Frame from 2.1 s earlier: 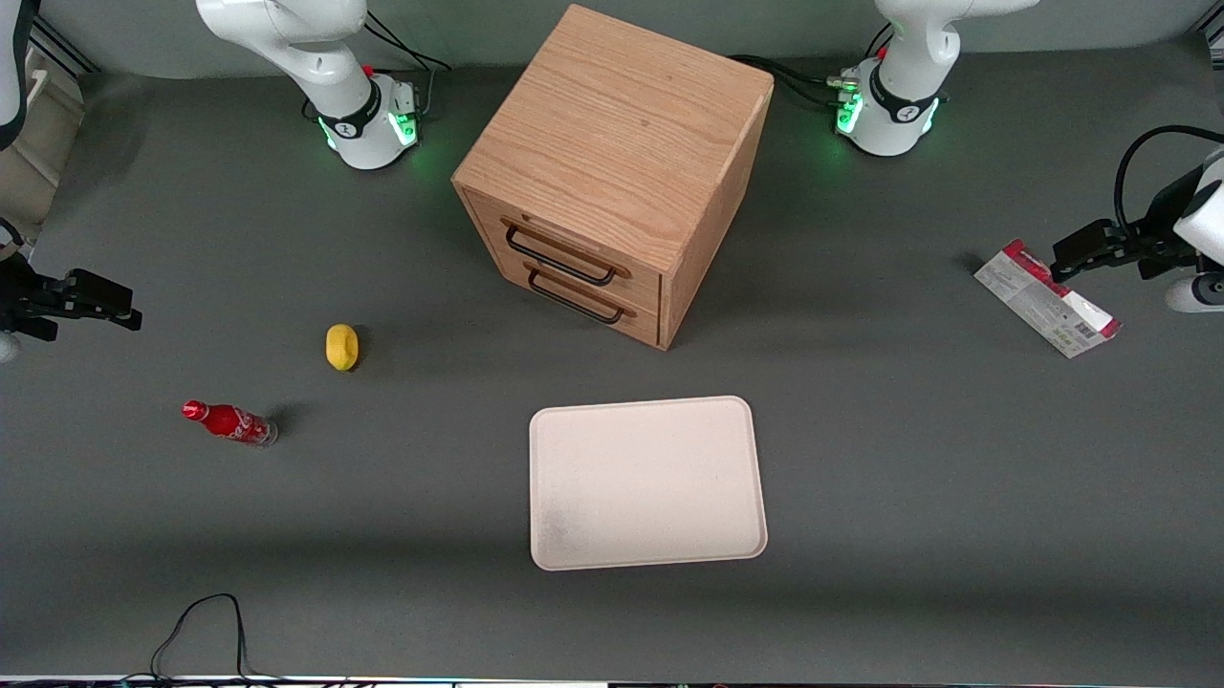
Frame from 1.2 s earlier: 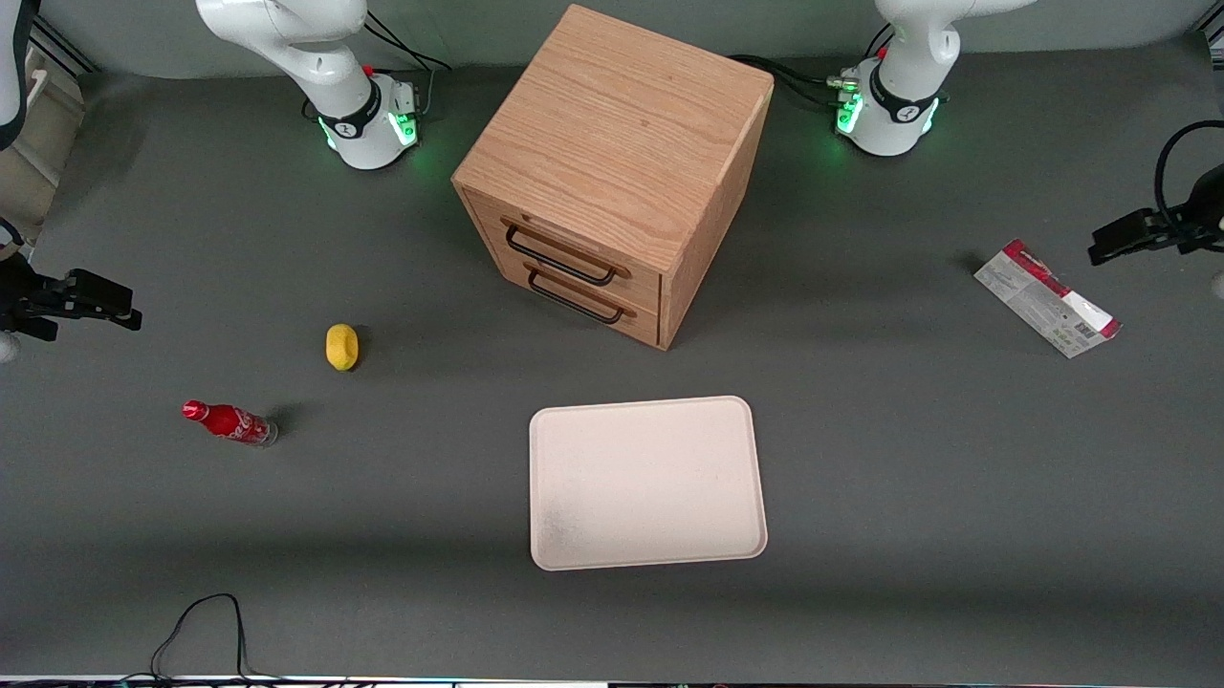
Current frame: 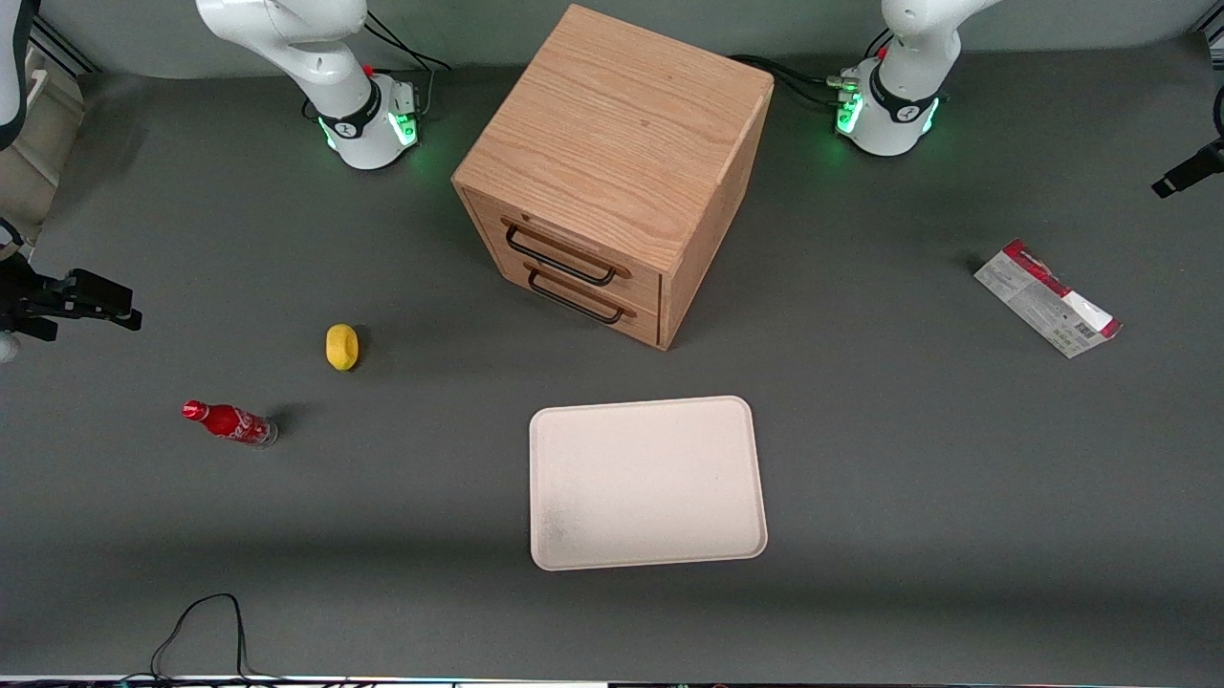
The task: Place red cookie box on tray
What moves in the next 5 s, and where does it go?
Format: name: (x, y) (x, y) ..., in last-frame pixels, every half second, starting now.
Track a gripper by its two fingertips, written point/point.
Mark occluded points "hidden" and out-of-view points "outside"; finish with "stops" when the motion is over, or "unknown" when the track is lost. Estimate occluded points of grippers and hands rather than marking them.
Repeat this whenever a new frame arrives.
red and white cookie box: (1046, 298) (1046, 298) (1046, 298) (1046, 298) (1046, 298) (1053, 295) (1095, 270) (1157, 233) (1174, 225) (1046, 308) (917, 377)
gripper: (1158, 193)/(1214, 162) (1079, 254)/(1122, 228) (1051, 291)/(1090, 266) (1042, 305)/(1077, 280) (1042, 306)/(1065, 289) (1055, 299)/(1056, 298) (1101, 270)/(1102, 269) (1207, 206)/(1209, 205) (1219, 226)/(1221, 224) (1072, 336)/(1074, 335) (907, 383)/(909, 383)

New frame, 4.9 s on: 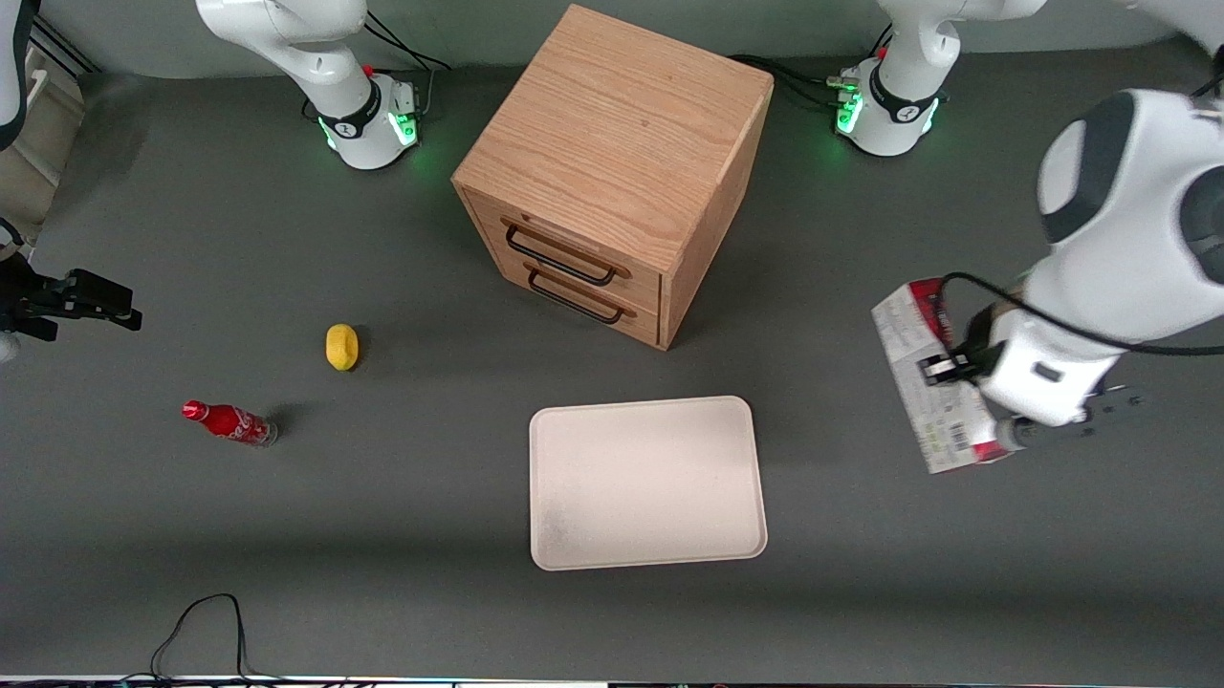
red and white cookie box: (943, 375) (809, 386) (762, 399) (738, 450) stops
gripper: (939, 378)/(941, 378) (809, 389)/(811, 389) (761, 402)/(763, 402) (736, 452)/(737, 452) (735, 460)/(737, 460) (723, 464)/(753, 462) (748, 411)/(815, 404) (782, 326)/(861, 318) (935, 314)/(1015, 306) (1029, 301)/(1110, 298) (1061, 305)/(1142, 301)

